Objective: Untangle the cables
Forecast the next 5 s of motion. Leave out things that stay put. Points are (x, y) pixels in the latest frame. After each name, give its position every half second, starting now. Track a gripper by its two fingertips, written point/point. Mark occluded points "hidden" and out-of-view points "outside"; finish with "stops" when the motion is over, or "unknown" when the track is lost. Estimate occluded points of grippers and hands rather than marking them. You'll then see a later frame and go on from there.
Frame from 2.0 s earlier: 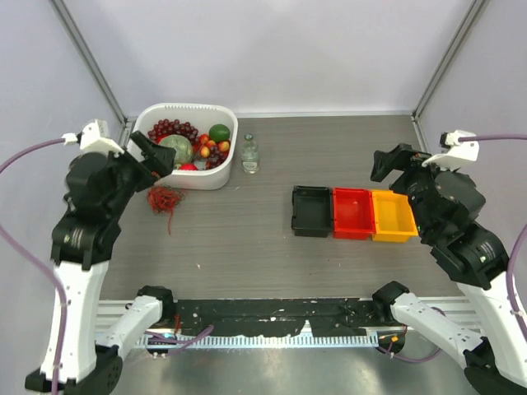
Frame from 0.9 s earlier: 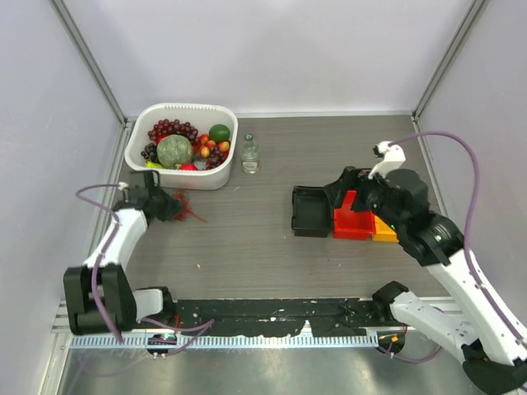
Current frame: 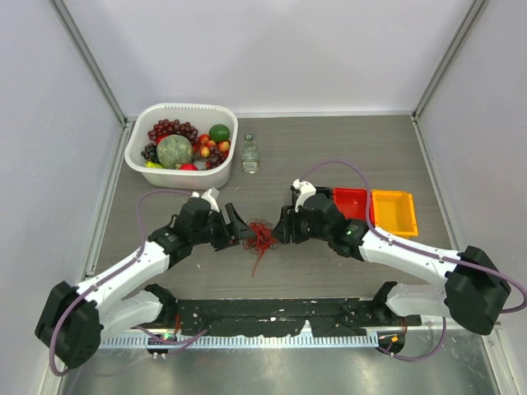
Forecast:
red cable: (261, 239) (262, 239) (259, 235) (247, 229) (238, 230) (224, 230) stops
red cable: (261, 238) (262, 238) (259, 234) (248, 228) (239, 230) (225, 230) stops
thin black cable: (261, 234) (263, 234) (271, 219) (316, 160) (329, 148) (405, 135) (350, 172) (314, 194) (316, 205) (313, 210) (312, 211)
thin black cable: (260, 235) (261, 237) (259, 232) (248, 227) (239, 228) (229, 236) stops
robot's left gripper: (239, 240)/(254, 233) (237, 240)/(257, 232) (242, 233)/(260, 227) (229, 235)/(245, 227) (216, 239)/(233, 230) (204, 240)/(221, 230) (212, 239)/(232, 228) (211, 238)/(231, 228) (211, 237)/(230, 228) (206, 235)/(226, 226) (206, 234)/(226, 225)
robot's right gripper: (273, 233)/(283, 230) (273, 227)/(276, 225) (280, 204)/(280, 203) (369, 126)/(369, 126) (388, 96)/(388, 95) (476, 97)/(476, 97) (311, 164)/(311, 164) (336, 163)/(336, 163) (336, 175)/(336, 175) (318, 197)/(319, 197) (306, 207)/(306, 207)

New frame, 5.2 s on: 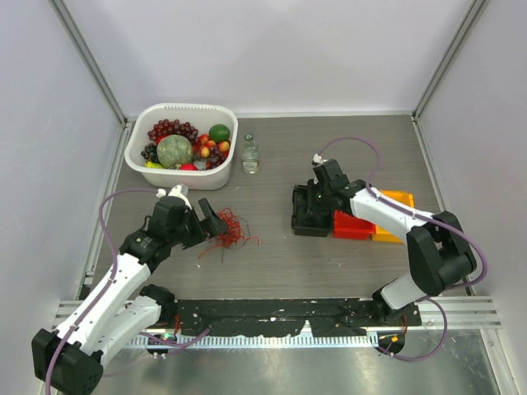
red cable: (227, 230) (227, 230) (225, 230) (221, 228) (221, 228) (224, 232) (231, 229) (231, 221) (227, 224) (230, 251) (230, 251)
red cable: (228, 229) (228, 229) (226, 228) (221, 226) (221, 226) (225, 230) (232, 229) (232, 221) (228, 223) (231, 250) (231, 250)
thin black cable: (232, 235) (232, 235) (229, 235) (224, 234) (224, 234) (229, 239) (244, 222) (255, 191) (253, 186) (244, 237) (243, 254)
robot's left gripper: (204, 235)/(226, 225) (196, 231)/(219, 221) (192, 234)/(209, 225) (190, 240)/(213, 228) (185, 238)/(203, 224) (216, 235)/(231, 224) (229, 236)/(242, 223) (214, 236)/(227, 221) (197, 239)/(211, 222) (196, 228)/(211, 213) (211, 240)/(227, 231)
robot's right gripper: (305, 211)/(309, 211) (306, 198)/(324, 197) (244, 227)/(258, 221) (220, 257)/(231, 254) (216, 250)/(225, 249) (225, 254)/(225, 254) (236, 223)/(236, 223) (286, 135)/(286, 135) (308, 102)/(308, 102) (232, 180)/(232, 180) (268, 242)/(268, 242)

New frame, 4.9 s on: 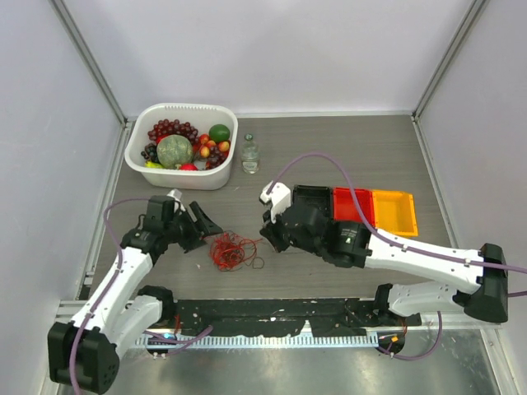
red cable: (230, 251) (229, 250) (222, 221) (213, 208) (222, 209) (222, 222) (223, 229) (233, 227) (240, 237) (240, 234) (240, 232)
red cable: (231, 250) (231, 250) (224, 222) (215, 210) (223, 211) (223, 224) (224, 233) (234, 230) (244, 240) (247, 237) (249, 235)
thin black cable: (243, 254) (243, 254) (233, 230) (227, 232) (230, 237) (227, 248) (229, 255) (234, 252) (240, 253) (244, 240) (248, 228)
robot's left gripper: (206, 241)/(221, 229) (223, 240)/(227, 239) (214, 198)/(215, 198) (200, 163)/(201, 163) (210, 177)/(211, 177) (213, 176)/(214, 176) (215, 178)/(216, 178) (225, 179)/(226, 179) (194, 145)/(195, 145) (167, 131)/(167, 132) (174, 164)/(175, 164)
robot's right gripper: (262, 231)/(262, 231) (266, 247)/(266, 247) (262, 259)/(262, 259) (255, 250)/(269, 244) (256, 244)/(267, 230) (245, 238)/(255, 224) (242, 246)/(252, 234) (224, 211)/(238, 206) (228, 215)/(242, 213) (250, 224)/(266, 221) (255, 219)/(271, 211)

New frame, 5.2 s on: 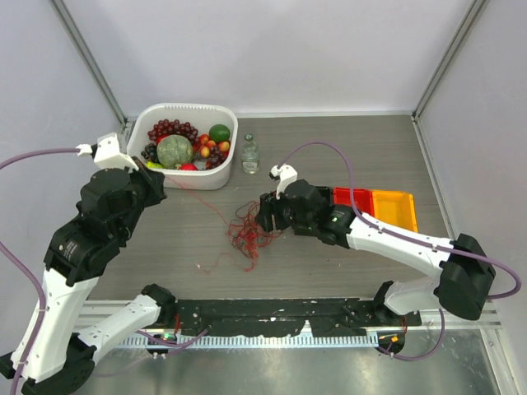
red cable: (240, 231) (212, 235) (214, 241) (217, 244) (217, 244) (212, 244) (204, 245) (199, 245) stops
red cable: (250, 234) (228, 236) (234, 236) (240, 235) (242, 233) (275, 205) (327, 160) (391, 126) (398, 121) (365, 128) (373, 145)
thin black cable: (249, 224) (242, 232) (245, 234) (250, 238) (250, 246) (243, 246) (234, 241) (228, 236) stops
robot's left gripper: (162, 173)/(162, 173) (115, 190)/(116, 190) (157, 207)/(163, 205) (201, 213)/(217, 208) (233, 230)/(241, 226) (214, 229)/(220, 225) (199, 236)/(205, 230) (196, 238)/(204, 232) (199, 232)/(216, 219) (201, 213)/(220, 204) (199, 218)/(218, 209)
robot's right gripper: (257, 219)/(272, 211) (243, 242)/(259, 230) (250, 253)/(265, 240) (269, 228)/(278, 222) (272, 228)/(272, 228) (292, 172)/(292, 172) (358, 106)/(358, 106) (494, 40)/(494, 40) (414, 55)/(414, 55) (404, 76)/(405, 77) (402, 96)/(402, 96)

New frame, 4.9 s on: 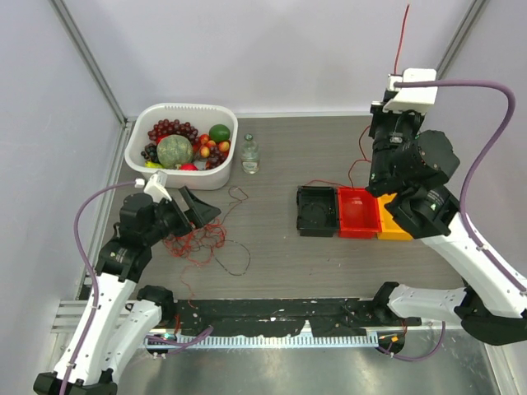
red cable: (368, 146) (404, 143) (388, 172) (362, 203) (359, 210) (358, 211) (358, 211) (358, 211) (358, 211) (358, 213) (357, 217)
robot's left gripper: (199, 218)/(219, 209) (200, 218)/(220, 208) (201, 218)/(221, 209) (201, 220)/(221, 211) (202, 223)/(221, 214) (202, 224)/(221, 215) (189, 223)/(211, 213) (194, 227)/(215, 216) (195, 227)/(216, 217) (196, 228)/(216, 217) (200, 228)/(219, 217)
robot's right gripper: (396, 92)/(396, 92) (464, 102)/(464, 102) (399, 139)/(399, 139) (380, 180)/(380, 180) (359, 211)/(359, 211) (352, 216)/(362, 220) (355, 191)/(369, 196) (350, 189)/(356, 192) (346, 197)/(350, 199) (352, 200)/(353, 200) (355, 215)/(355, 215)

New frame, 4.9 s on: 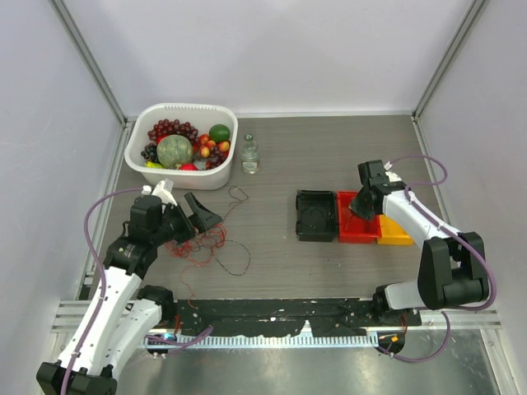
robot's left gripper: (200, 228)/(220, 217) (198, 229)/(218, 219) (197, 229)/(217, 219) (197, 230)/(218, 219) (198, 229)/(218, 219) (199, 228)/(219, 217) (200, 228)/(219, 218) (186, 233)/(207, 218) (202, 243)/(215, 229) (217, 241)/(227, 229) (208, 238)/(221, 223)
robot's right gripper: (354, 213)/(354, 214) (350, 217)/(350, 217) (350, 207)/(358, 214) (357, 198)/(367, 204) (362, 205)/(363, 206) (359, 210)/(359, 210) (357, 220)/(358, 222) (344, 195)/(357, 201) (243, 253)/(252, 245) (237, 247)/(240, 244) (252, 239)/(252, 239)

